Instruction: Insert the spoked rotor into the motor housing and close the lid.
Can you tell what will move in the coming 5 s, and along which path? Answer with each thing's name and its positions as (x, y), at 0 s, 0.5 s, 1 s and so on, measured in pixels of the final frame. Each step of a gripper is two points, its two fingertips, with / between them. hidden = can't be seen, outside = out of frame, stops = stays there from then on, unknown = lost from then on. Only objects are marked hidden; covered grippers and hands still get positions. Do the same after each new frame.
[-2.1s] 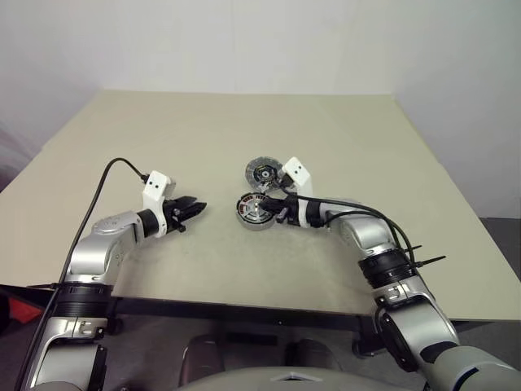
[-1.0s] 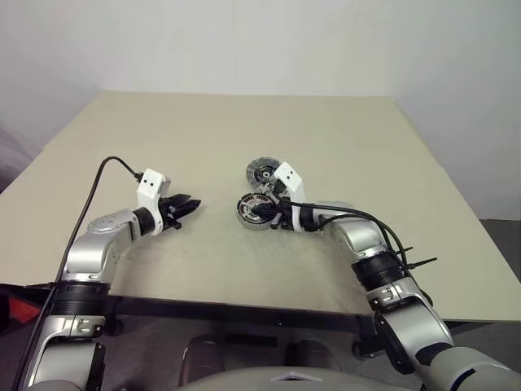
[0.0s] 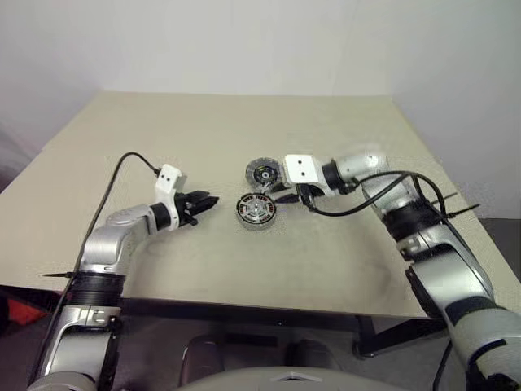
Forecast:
silver spoked rotor: (256, 209) (256, 208) (256, 208) (254, 206) (253, 204) (252, 203) (252, 207) (249, 202) (249, 200) hidden (244, 205)
round gray motor housing: (256, 212) (256, 212) (256, 212) (254, 210) (253, 207) (251, 206) (253, 213) (250, 206) (248, 206) (243, 207) (243, 209)
round gray motor lid: (265, 174) (267, 173) (267, 173) (266, 172) (271, 175) (275, 175) (281, 183) hidden hidden hidden (274, 192)
left gripper: (219, 198)/(210, 193) (225, 197)/(217, 192) (225, 197)/(216, 192) (219, 196)/(210, 191) (215, 194)/(206, 190) (213, 193)/(204, 189) (212, 196)/(204, 192) (211, 199)/(202, 195) (209, 200)/(199, 195) (207, 200)/(197, 195) (210, 195)/(201, 191)
right gripper: (274, 201)/(268, 191) (278, 225)/(268, 203) (269, 226)/(261, 204) (266, 225)/(260, 205) (264, 222)/(259, 204) (255, 218)/(257, 203) (256, 226)/(258, 207) (241, 214)/(248, 204) (232, 212)/(238, 205) (217, 216)/(223, 210) (200, 152)/(206, 149)

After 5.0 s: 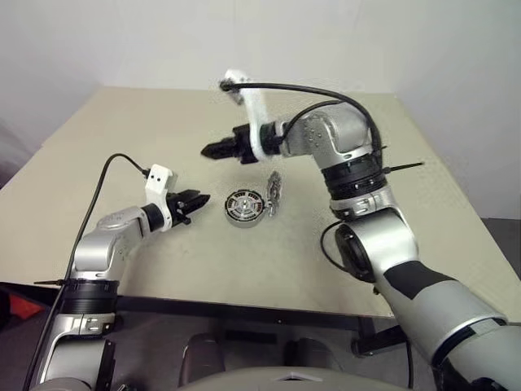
round gray motor lid: (274, 192) (273, 193) (272, 193) (252, 192) (248, 195) (246, 199) (244, 202) (244, 204) stops
left gripper: (210, 195)/(201, 191) (210, 197)/(201, 193) (213, 197)/(204, 194) (211, 199)/(201, 195) (204, 193)/(194, 189) (202, 188)/(192, 183) (201, 184)/(191, 180) (211, 188)/(202, 185) (217, 191)/(207, 188) (214, 191)/(204, 187) (211, 191)/(201, 187)
right gripper: (200, 152)/(206, 149) (295, 149)/(300, 146) (282, 192)/(285, 188) (247, 187)/(252, 182) (232, 187)/(238, 182) (224, 189)/(231, 185) (227, 192)/(233, 188) (235, 189)/(243, 183) (232, 199)/(247, 178) (231, 209)/(247, 186) (232, 216)/(247, 190)

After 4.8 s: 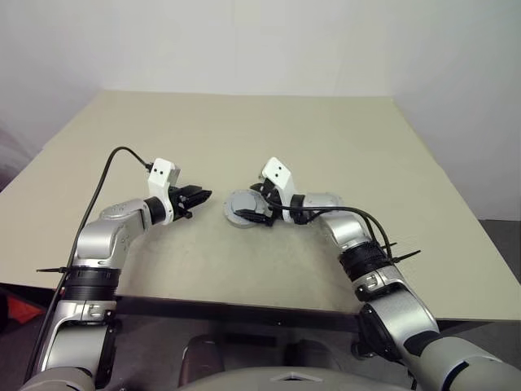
left gripper: (212, 191)/(203, 187) (208, 191)/(199, 187) (206, 191)/(197, 187) (205, 191)/(196, 187) (204, 191)/(195, 187) (204, 191)/(194, 187) (204, 192)/(195, 188) (215, 195)/(207, 193) (225, 199)/(220, 198) (230, 204)/(226, 203) (232, 207)/(227, 206)
right gripper: (234, 212)/(250, 187) (230, 222)/(243, 195) (230, 217)/(243, 192) (229, 212)/(242, 190) (228, 209)/(241, 188) (228, 209)/(241, 189) (229, 209)/(241, 189) (229, 211)/(241, 190) (230, 212)/(241, 190) (230, 216)/(242, 191) (233, 201)/(249, 179)

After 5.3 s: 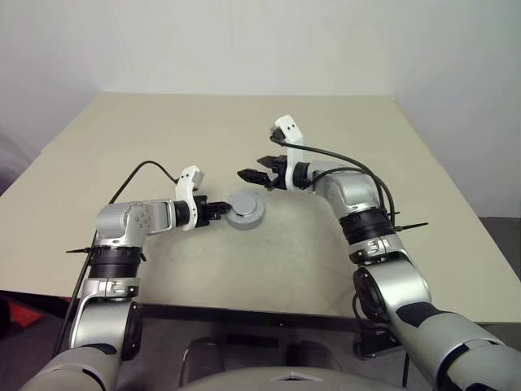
round gray motor housing: (245, 212) (245, 212) (242, 212) (240, 210) (240, 207) (239, 200) (235, 179) (232, 164) (231, 169) (225, 172) (225, 171)
round gray motor lid: (245, 207) (245, 207) (242, 207) (240, 205) (240, 203) (239, 195) (235, 175) (232, 159) (231, 165) (225, 169) (225, 168)
left gripper: (232, 207)/(227, 206) (233, 209)/(228, 208) (229, 209)/(225, 209) (227, 210)/(223, 210) (224, 211)/(220, 211) (221, 213)/(217, 214) (212, 200)/(208, 203) (203, 184)/(199, 191) (200, 163)/(193, 183) (215, 152)/(209, 184) (223, 151)/(214, 180)
right gripper: (237, 173)/(256, 160) (273, 195)/(283, 197) (258, 201)/(274, 210) (240, 201)/(256, 213) (228, 200)/(245, 214) (225, 197)/(238, 211) (222, 175)/(235, 193) (219, 159)/(232, 180) (218, 167)/(233, 186) (214, 172)/(231, 190) (212, 170)/(230, 190)

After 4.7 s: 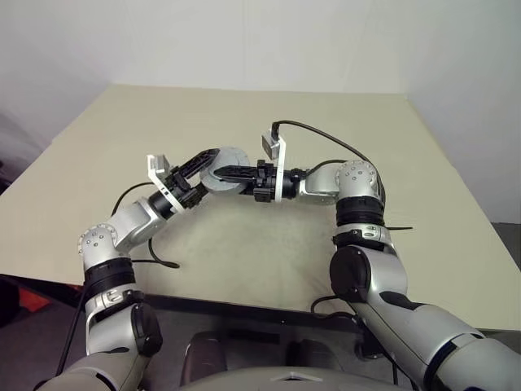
round gray motor housing: (225, 172) (225, 171) (225, 170) (219, 173) (201, 175) (163, 176) (137, 190) (132, 201) (141, 210) (150, 211) (145, 210)
round gray motor lid: (225, 169) (225, 167) (225, 166) (219, 170) (201, 172) (163, 172) (137, 186) (132, 197) (141, 205) (149, 206) (145, 205)
left gripper: (220, 150)/(212, 182) (225, 152)/(216, 178) (223, 151)/(215, 178) (217, 156)/(209, 181) (199, 158)/(193, 183) (160, 158)/(158, 185) (132, 174)/(134, 198) (130, 182)/(131, 209) (153, 204)/(147, 231) (202, 217)/(189, 230) (209, 195)/(186, 194)
right gripper: (213, 171)/(230, 190) (212, 169)/(230, 190) (210, 169)/(228, 189) (214, 171)/(233, 191) (225, 170)/(242, 186) (232, 168)/(248, 181) (234, 168)/(250, 181) (234, 170)/(250, 181) (234, 173)/(250, 185) (236, 175)/(252, 181) (269, 182)/(282, 169)

